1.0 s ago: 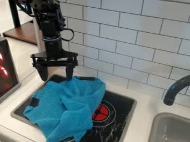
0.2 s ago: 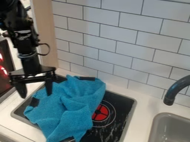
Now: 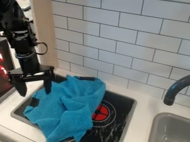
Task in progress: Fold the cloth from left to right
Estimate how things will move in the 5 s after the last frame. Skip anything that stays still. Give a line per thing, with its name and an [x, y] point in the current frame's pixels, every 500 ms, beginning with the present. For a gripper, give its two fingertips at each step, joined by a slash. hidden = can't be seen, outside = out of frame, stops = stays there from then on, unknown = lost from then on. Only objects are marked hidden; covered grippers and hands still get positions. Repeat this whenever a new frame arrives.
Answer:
blue cloth: [67, 106] [67, 106] [67, 106] [67, 106] [67, 106] [68, 105] [71, 105] [77, 108] [83, 111] [85, 113] [84, 113]
black robot gripper: [23, 96]/[48, 94] [19, 99]/[42, 97] [19, 103]/[42, 101] [25, 104]/[39, 103] [31, 106]/[36, 106] [40, 100]/[43, 100] [55, 87]/[57, 86] [72, 98]/[75, 98] [90, 109]/[92, 109] [93, 112]/[100, 114] [86, 110]/[102, 113]

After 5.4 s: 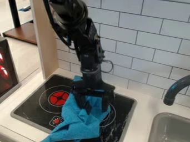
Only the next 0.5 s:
black robot gripper: [81, 108]/[104, 112] [78, 89]/[103, 92]

